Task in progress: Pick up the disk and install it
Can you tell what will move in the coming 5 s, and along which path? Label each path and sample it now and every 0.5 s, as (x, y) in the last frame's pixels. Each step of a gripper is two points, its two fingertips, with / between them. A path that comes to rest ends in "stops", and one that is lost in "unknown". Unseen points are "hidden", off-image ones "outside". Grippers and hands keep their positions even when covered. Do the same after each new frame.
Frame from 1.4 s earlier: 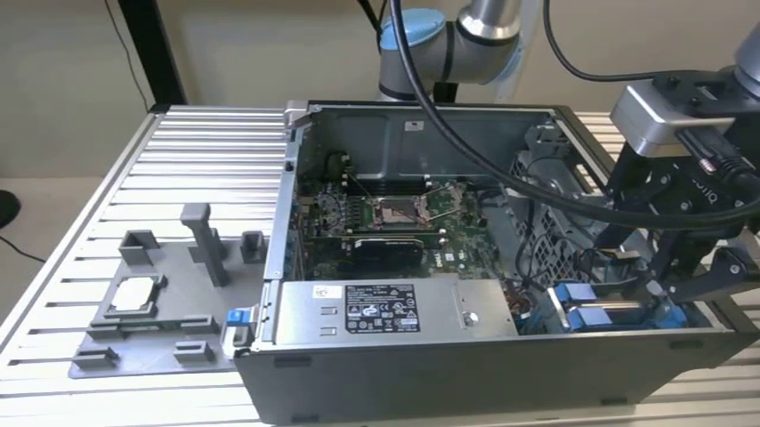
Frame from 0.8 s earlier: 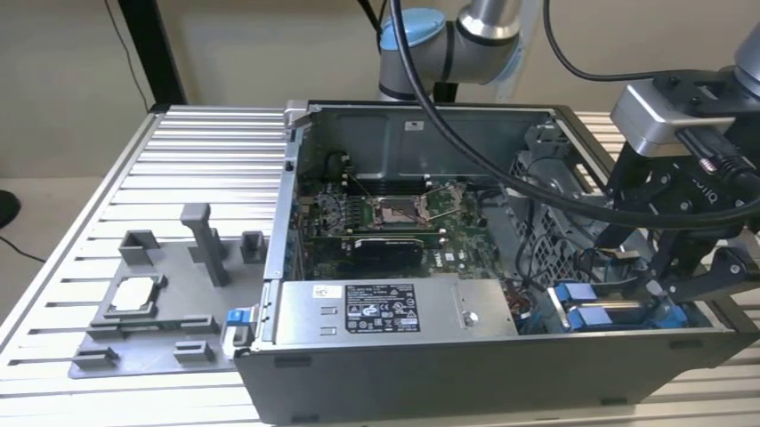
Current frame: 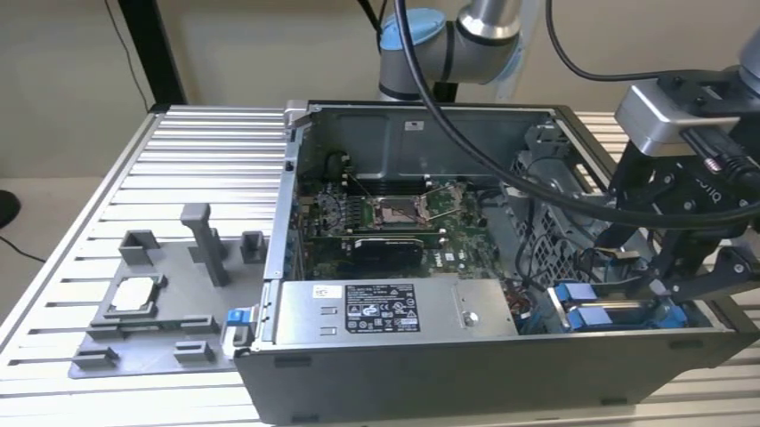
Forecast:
gripper: (608, 222)/(656, 303) (615, 222)/(664, 302) (625, 220)/(675, 299) (627, 215)/(676, 291) (627, 215)/(676, 291) (627, 215)/(676, 291) (627, 215)/(676, 291) (622, 210)/(668, 283) (612, 201)/(656, 269) stops

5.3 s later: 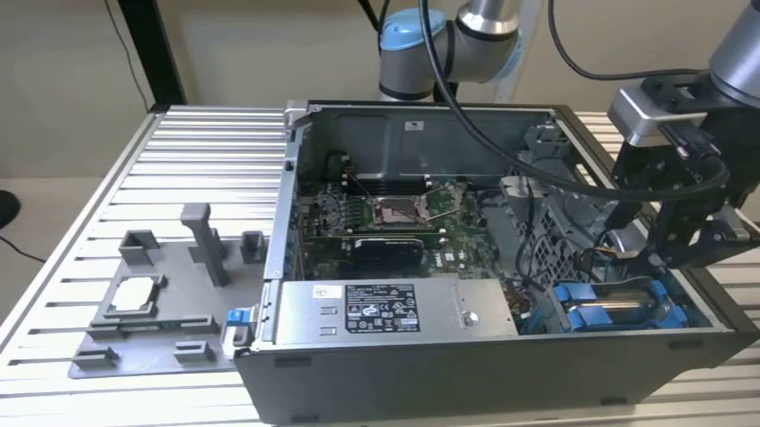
gripper: (613, 207)/(655, 275) (613, 207)/(656, 276) (613, 207)/(656, 276) (613, 208)/(656, 277) (613, 212)/(657, 280) (613, 214)/(658, 282) (613, 214)/(658, 282) (614, 214)/(658, 282) (626, 254)/(626, 254) (624, 258)/(624, 258) (631, 265)/(631, 265)

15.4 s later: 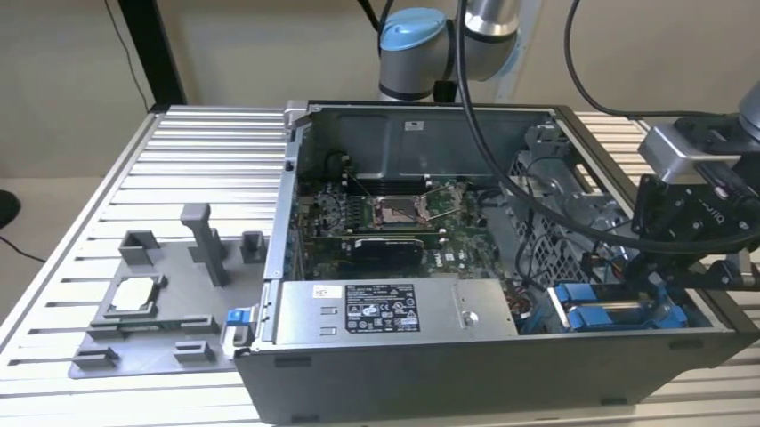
gripper: (635, 280)/(635, 280) (633, 282)/(633, 282) (632, 283)/(632, 283) (632, 284)/(632, 284) (632, 284)/(632, 284) (620, 243)/(664, 313) (631, 229)/(678, 300) (642, 214)/(693, 286) stops

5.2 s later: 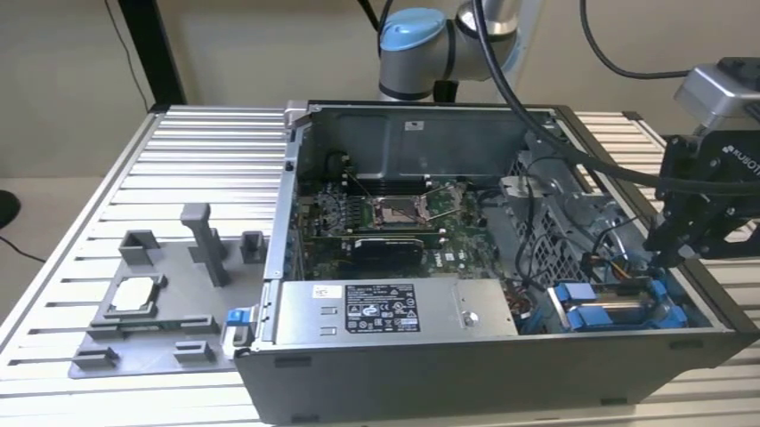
gripper: (646, 211)/(698, 283) (661, 211)/(716, 283) (661, 215)/(715, 286) (657, 216)/(707, 287) (652, 209)/(696, 280) (651, 212)/(693, 285) (649, 215)/(688, 288) stops

